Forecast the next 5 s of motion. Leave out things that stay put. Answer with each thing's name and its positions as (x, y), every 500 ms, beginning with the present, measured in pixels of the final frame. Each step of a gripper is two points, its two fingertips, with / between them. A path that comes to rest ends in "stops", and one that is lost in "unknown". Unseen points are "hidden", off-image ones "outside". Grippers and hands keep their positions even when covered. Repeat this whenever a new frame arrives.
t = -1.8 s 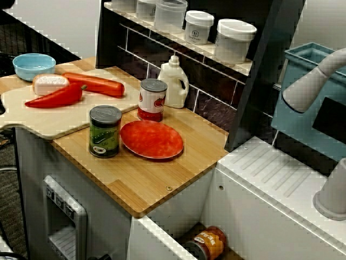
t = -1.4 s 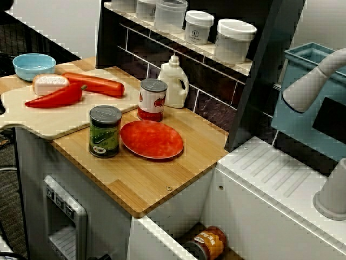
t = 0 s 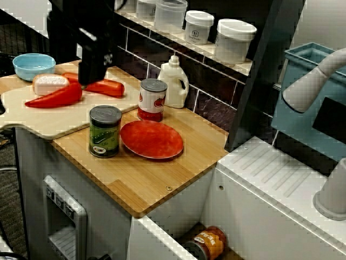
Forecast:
black robot gripper: (64, 62)/(90, 83) (72, 73)/(96, 96) (77, 81)/(101, 103) (84, 87)/(107, 106) (91, 90)/(112, 108) (92, 95)/(113, 113) (90, 99)/(111, 117) (89, 102)/(110, 120) stops

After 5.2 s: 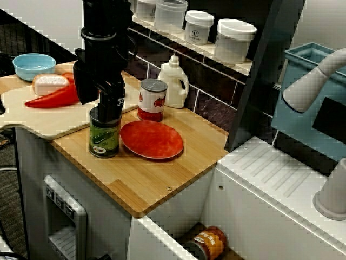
black robot gripper: (89, 101)/(109, 120) (91, 104)/(111, 123) (92, 106)/(112, 124) (90, 105)/(110, 124) (86, 96)/(106, 114) (80, 81)/(100, 98) (75, 67)/(94, 83) (71, 67)/(88, 84) (66, 68)/(83, 85) (61, 68)/(76, 85) (55, 72)/(69, 89)

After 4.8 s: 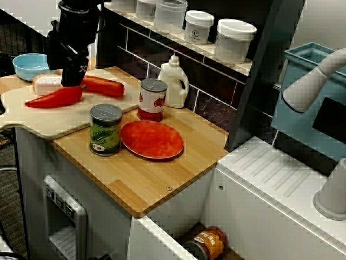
black robot gripper: (56, 68)/(71, 85) (52, 78)/(65, 96) (48, 80)/(60, 97) (46, 82)/(58, 99) (46, 89)/(58, 105) (46, 95)/(57, 112) (48, 92)/(63, 107) (46, 88)/(62, 102) (45, 86)/(64, 100) (47, 86)/(67, 98) (49, 87)/(69, 99)

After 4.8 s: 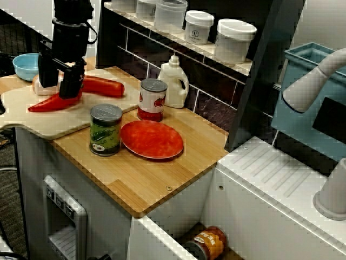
red chili pepper: (60, 100) (60, 100) (60, 100) (60, 100) (60, 100) (59, 100) (59, 100) (62, 95) (69, 84) (73, 74) (76, 63)
black robot gripper: (49, 86)/(69, 97) (49, 88)/(69, 100) (49, 91)/(70, 103) (49, 93)/(69, 104) (49, 94)/(68, 105) (50, 96)/(66, 106) (50, 97)/(65, 107) (54, 92)/(69, 101) (61, 82)/(76, 91) (65, 71)/(80, 80) (69, 60)/(83, 69)

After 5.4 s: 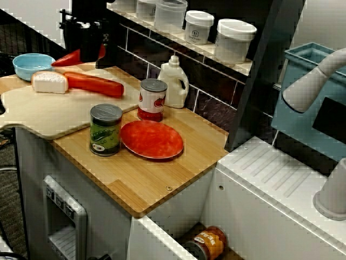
red chili pepper: (83, 55) (91, 49) (93, 47) (94, 49) (91, 53) (84, 55) (77, 53) (69, 53) (62, 60) (55, 68) (49, 76)
black robot gripper: (75, 53)/(89, 61) (84, 47)/(98, 54) (85, 44)/(101, 51) (86, 46)/(101, 54) (84, 51)/(98, 58) (76, 52)/(91, 60) (69, 50)/(83, 58) (61, 50)/(75, 59) (54, 57)/(67, 67) (47, 65)/(60, 76) (41, 74)/(52, 86)

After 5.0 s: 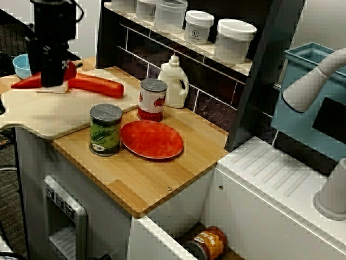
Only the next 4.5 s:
red chili pepper: (49, 76) (52, 92) (50, 103) (51, 114) (51, 120) stops
black robot gripper: (41, 74)/(52, 86) (44, 90)/(55, 103) (43, 101)/(54, 114) (43, 112)/(54, 126) (41, 114)/(55, 129) (46, 102)/(62, 116) (51, 89)/(69, 102) (56, 75)/(74, 86) (59, 56)/(72, 62) (62, 48)/(68, 51)

